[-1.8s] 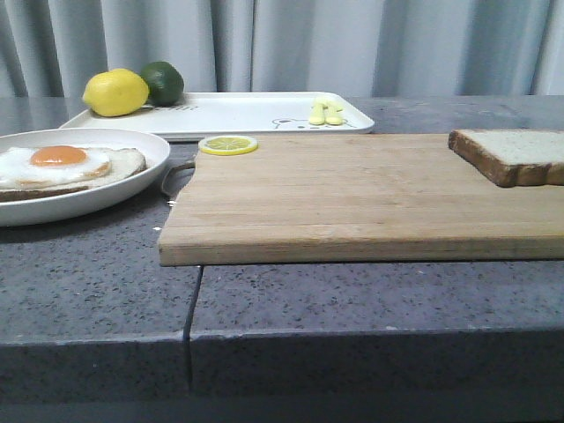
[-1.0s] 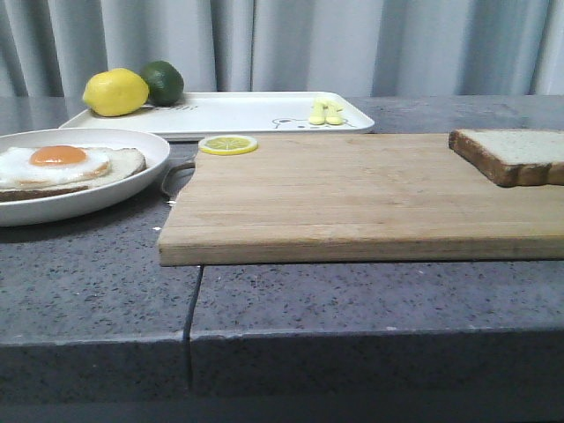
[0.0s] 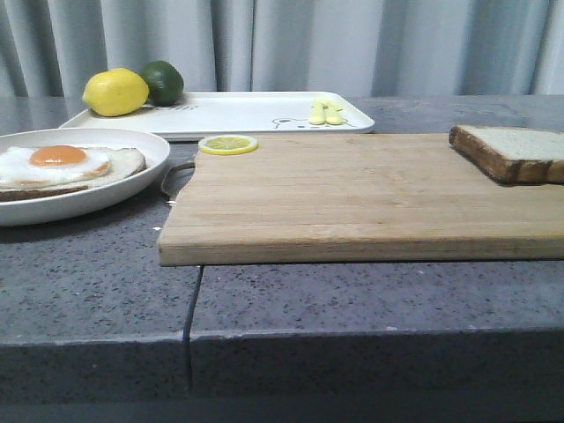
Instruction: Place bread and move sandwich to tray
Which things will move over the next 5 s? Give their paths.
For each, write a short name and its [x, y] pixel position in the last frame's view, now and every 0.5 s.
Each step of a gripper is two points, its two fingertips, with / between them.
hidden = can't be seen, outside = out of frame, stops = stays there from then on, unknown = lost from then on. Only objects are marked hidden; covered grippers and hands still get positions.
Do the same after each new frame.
plain bread slice: [522, 155] [523, 145] [517, 147] [496, 45] hidden hidden [124, 60] [66, 116] [56, 142] [59, 147] [62, 152]
robot's right gripper: outside outside outside outside outside outside [217, 32]/[221, 38] [149, 104]/[154, 109] [151, 119]/[156, 124] [143, 109]/[169, 134] [167, 3]/[197, 30]

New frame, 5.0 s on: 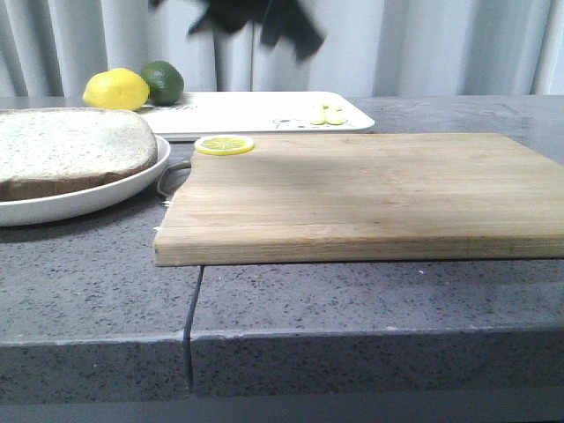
robot's right gripper: [167, 3]/[197, 30] outside outside outside stops

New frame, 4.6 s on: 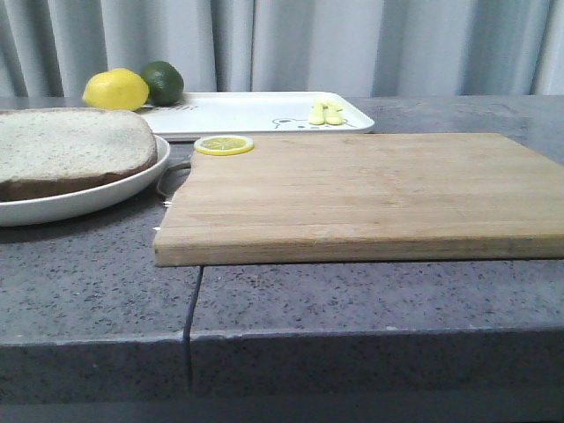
plain bread slice: [62, 152] [62, 152] [62, 152] [62, 152] [62, 152] [63, 152] [66, 148] [80, 74] [103, 21] [159, 11] [202, 41]
round white plate: [49, 176] [49, 176] [49, 176] [49, 176] [49, 176] [50, 176] [53, 171] [71, 102] [97, 49] [145, 40] [191, 66]
robot's left gripper: outside outside outside outside outside outside outside outside [23, 11]/[24, 9] [101, 10]/[103, 8] [157, 36]/[158, 34]

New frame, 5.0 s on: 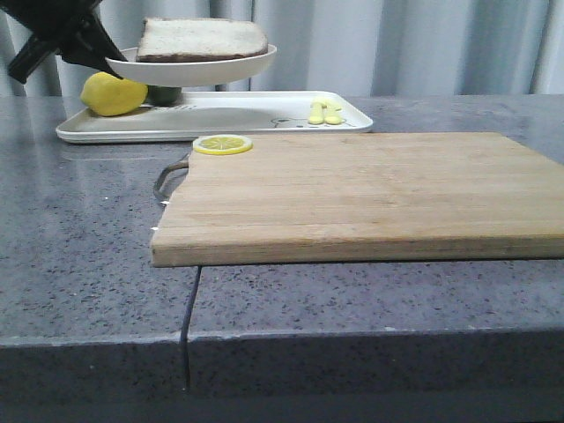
plain bread slice: [202, 41] [208, 76] [210, 81] [211, 86] [213, 91] stops
round white plate: [191, 66] [199, 99] [200, 103] [200, 106] [201, 110] stops
robot's left gripper: [157, 36]/[158, 34] [167, 66]/[168, 65] [164, 64]/[165, 63] [170, 76]/[171, 75] [173, 83]/[174, 82] [173, 84]/[175, 81] [167, 87]/[181, 70] [134, 58]/[149, 39] outside outside outside

